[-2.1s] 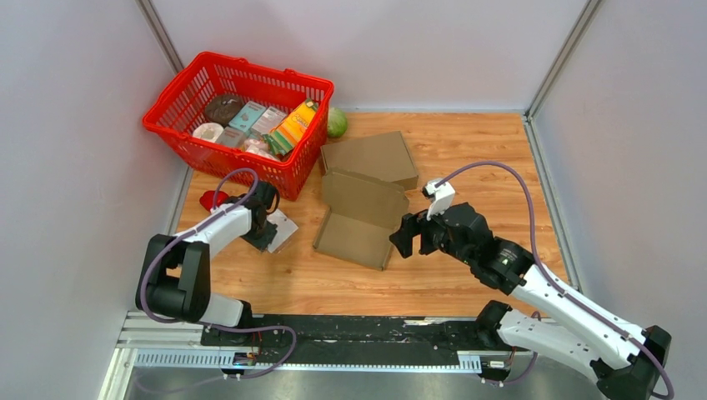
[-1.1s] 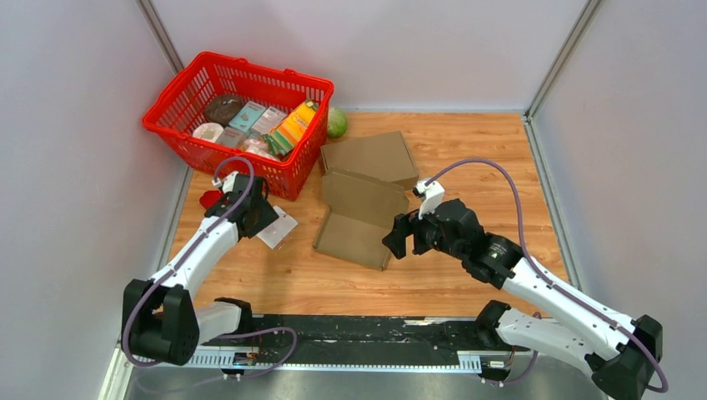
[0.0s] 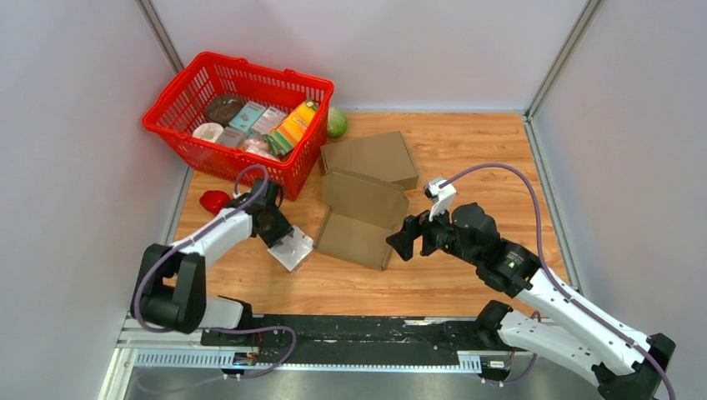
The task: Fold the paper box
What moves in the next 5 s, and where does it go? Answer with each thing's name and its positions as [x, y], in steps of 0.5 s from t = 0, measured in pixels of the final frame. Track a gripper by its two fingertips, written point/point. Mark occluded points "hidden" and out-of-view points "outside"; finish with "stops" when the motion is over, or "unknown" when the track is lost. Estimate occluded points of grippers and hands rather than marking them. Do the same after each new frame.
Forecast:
folding brown cardboard box: [360, 219] [360, 219] [360, 219] [360, 219] [360, 219] [360, 219] [360, 219] [361, 218] [364, 217] [370, 214] [374, 210]
small white plastic packet: [292, 249] [292, 249] [292, 248] [292, 244] [292, 238] [350, 217] [355, 238] [355, 239] [357, 237] [363, 232] [365, 231]
robot's left gripper: [280, 241]/[289, 234] [270, 244]/[291, 234] [275, 258]/[294, 244] [282, 255]/[286, 251] [278, 242]/[280, 240] [334, 207]/[349, 208] [317, 191]/[337, 201] [315, 177]/[335, 187] [322, 178]/[340, 188] [329, 181]/[343, 191] [335, 163]/[351, 176]
robot's right gripper: [387, 239]/[411, 224] [387, 239]/[411, 225] [388, 239]/[411, 224] [388, 239]/[412, 223] [389, 239]/[412, 223] [399, 220]/[427, 216] [392, 221]/[415, 216] [394, 207]/[406, 203] [403, 201]/[403, 201] [408, 199]/[408, 199] [410, 198]/[410, 198]

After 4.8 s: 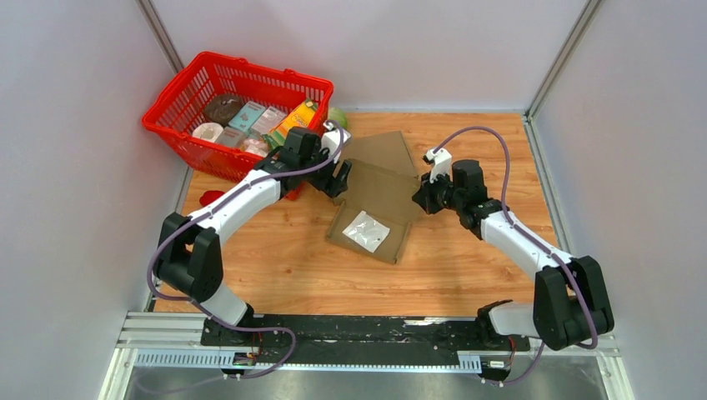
folding brown cardboard box: [374, 210] [372, 211] [372, 212] [374, 218] [375, 219] [376, 210] [378, 216] [379, 221] [378, 223] [374, 228] [371, 231]
robot's left gripper: [329, 174]/[346, 187] [340, 169]/[348, 177] [343, 177]/[343, 177] [339, 179]/[339, 179] [337, 195]/[337, 195] [333, 196]/[333, 196] [336, 202]/[336, 202] [339, 204]/[339, 204] [338, 205]/[338, 205] [334, 210]/[345, 215] [309, 211]/[323, 209]
robot's right gripper: [413, 197]/[413, 197] [410, 197]/[410, 197] [409, 196]/[410, 196] [412, 195]/[414, 195] [411, 209]/[421, 212] [419, 196]/[452, 203] [397, 165]/[423, 176] [398, 183]/[417, 195] [396, 190]/[406, 199] [395, 198]/[403, 205] [393, 200]/[403, 208]

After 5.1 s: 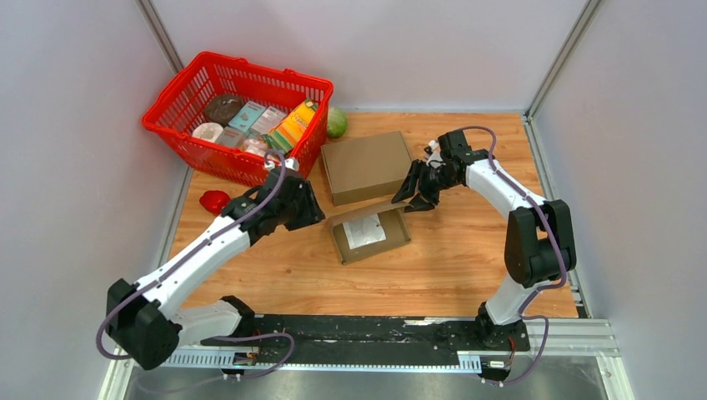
robot's left gripper: [311, 220]/[324, 216] [322, 224]/[333, 220] [331, 224]/[341, 220] [319, 235]/[333, 225] [322, 235]/[333, 221] [332, 230]/[341, 216] [332, 222]/[342, 208] [314, 221]/[322, 219] [304, 235]/[306, 235] [328, 228]/[329, 228] [313, 229]/[322, 227]
robot's right gripper: [393, 201]/[404, 208] [396, 194]/[408, 200] [393, 199]/[406, 204] [393, 200]/[405, 204] [393, 200]/[405, 204] [391, 201]/[402, 205] [389, 202]/[411, 209] [416, 211]/[436, 216] [415, 222]/[423, 225] [406, 229]/[413, 231] [411, 228]/[426, 232]

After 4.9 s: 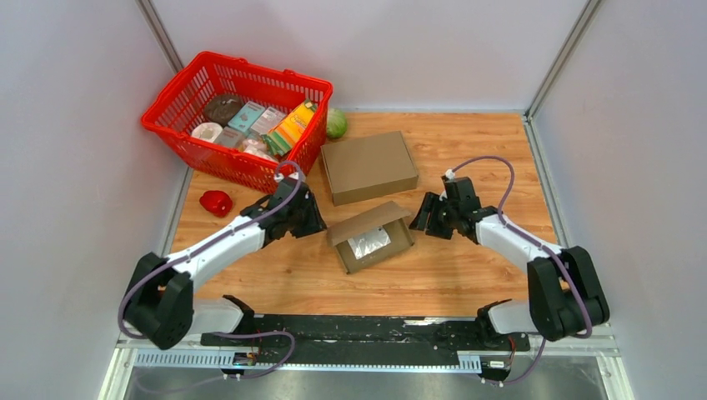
robot's left gripper: [317, 229]/[325, 227] [305, 237]/[316, 234] [313, 237]/[326, 238] [317, 224]/[332, 227] [313, 220]/[328, 224] [329, 214]/[329, 214] [329, 211]/[329, 211] [332, 217]/[332, 217] [337, 225]/[337, 225] [338, 228]/[338, 228] [339, 230]/[339, 230]
robot's right gripper: [411, 226]/[425, 231] [402, 231]/[421, 230] [400, 208]/[410, 206] [396, 199]/[400, 198] [394, 200]/[399, 198] [397, 199]/[397, 199] [396, 201]/[396, 201] [399, 207]/[399, 207] [402, 220]/[412, 220] [401, 226]/[424, 235] [382, 215]/[392, 231]

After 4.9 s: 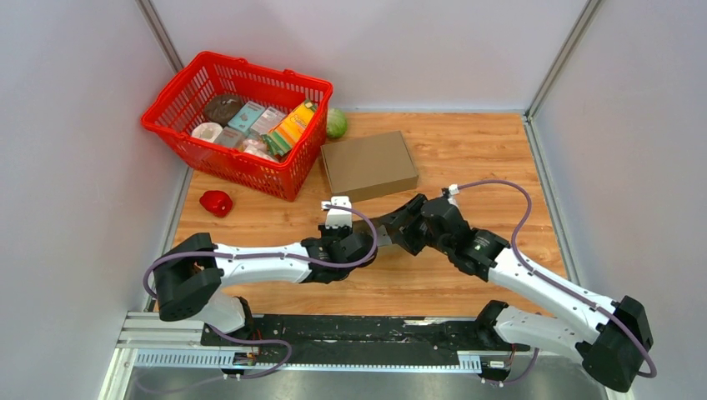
folding brown cardboard box: [381, 236] [379, 238] [373, 240] [377, 241] [380, 243] [381, 244] [379, 247] [379, 248] [382, 245] [381, 250] [356, 247]
robot's left gripper: [339, 230]/[339, 230] [338, 232]/[338, 232] [325, 262]/[335, 264] [355, 237]/[358, 237] [361, 257]/[363, 257] [351, 246]/[362, 248] [323, 257]/[341, 255] [336, 253]/[351, 248] [345, 254]/[358, 244] [363, 251]/[366, 245] [337, 253]/[338, 246]
robot's right gripper: [381, 218]/[392, 234] [379, 215]/[381, 219] [388, 231]/[390, 238] [395, 261]/[416, 267] [383, 230]/[392, 232] [408, 238]/[423, 245] [411, 233]/[414, 235] [413, 232]/[415, 233] [416, 231]/[418, 233] [416, 216]/[435, 226] [355, 287]/[374, 253]

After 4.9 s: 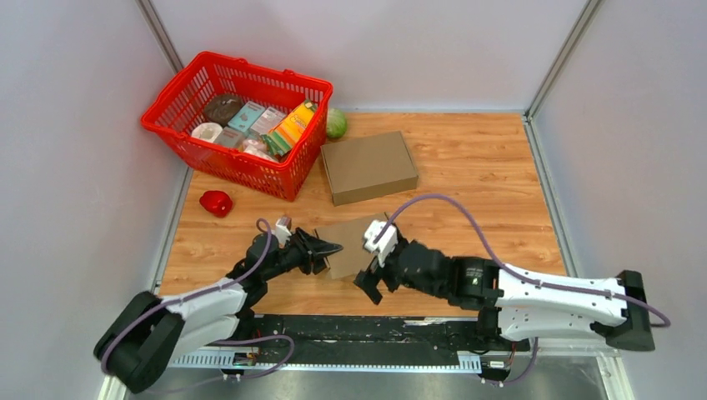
folding brown cardboard box: [357, 246] [352, 252] [352, 251] [358, 253] [366, 257] [372, 263] [373, 265] stops
robot's left gripper: [340, 253]/[341, 246] [330, 265]/[330, 257] [327, 264]/[328, 252] [303, 249]/[316, 243] [308, 242]/[318, 246] [312, 238]/[325, 244] [333, 249]/[338, 250] [341, 262]/[344, 262] [337, 259]/[343, 260] [331, 254]/[347, 252] [340, 256]/[354, 253]
robot's right gripper: [356, 280]/[376, 248] [354, 280]/[366, 248] [352, 270]/[358, 255] [358, 266]/[362, 257] [361, 261]/[365, 253] [364, 289]/[377, 263] [355, 296]/[369, 278] [384, 263]/[403, 259] [408, 267]/[416, 269] [413, 266]/[415, 267] [417, 265]/[419, 266]

